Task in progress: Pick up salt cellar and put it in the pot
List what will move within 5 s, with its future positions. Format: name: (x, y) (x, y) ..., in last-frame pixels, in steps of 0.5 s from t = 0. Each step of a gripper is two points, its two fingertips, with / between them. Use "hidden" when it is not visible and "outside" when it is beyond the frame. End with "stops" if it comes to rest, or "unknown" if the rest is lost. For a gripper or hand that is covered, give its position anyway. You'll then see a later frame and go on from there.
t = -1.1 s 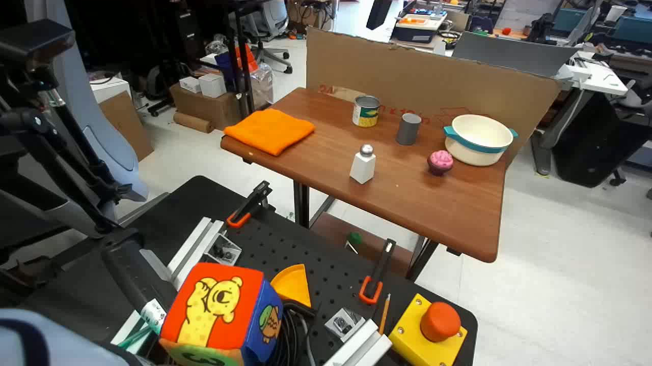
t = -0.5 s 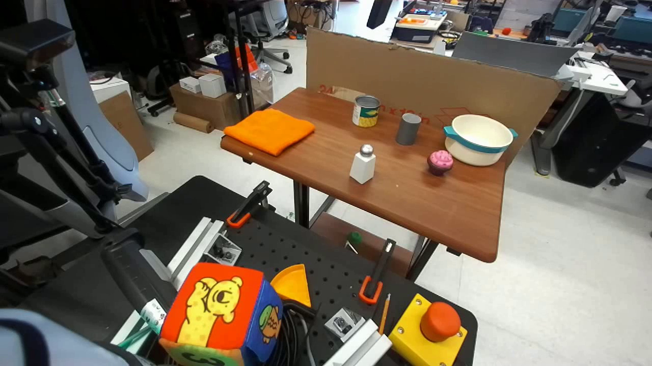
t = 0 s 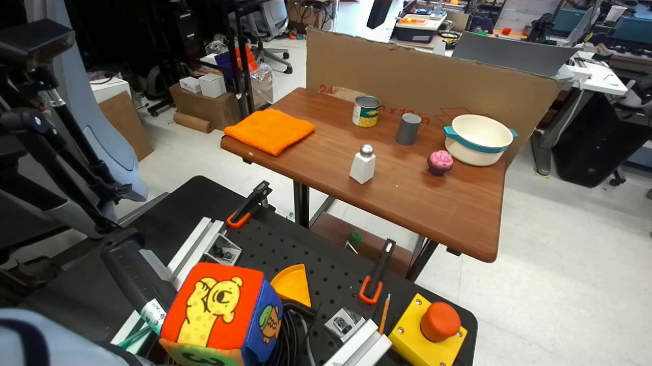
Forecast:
white salt cellar with silver cap: (363, 165) (363, 165) (363, 165) (363, 165) (363, 165) (363, 165) (363, 165) (383, 136) (410, 96) (436, 91) (462, 91)
gripper: (376, 24)/outside (383, 23)/outside (401, 76)/(346, 48) (411, 112)/(369, 96) (403, 138)/(365, 126) (392, 152)/(355, 142) (383, 171)/(352, 162) (376, 169)/(362, 165) (413, 109)/(397, 104) (478, 68)/(461, 62) (485, 86)/(470, 80)

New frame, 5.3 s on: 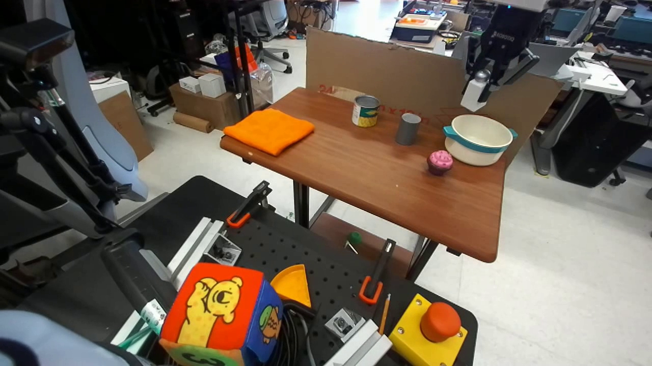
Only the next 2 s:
white salt cellar with silver cap: (476, 91) (475, 113) (478, 126) (478, 131) (477, 135)
gripper: (481, 103)/(467, 96) (480, 124)/(467, 118) (484, 137)/(472, 130) (479, 147)/(466, 140) (494, 138)/(462, 123)

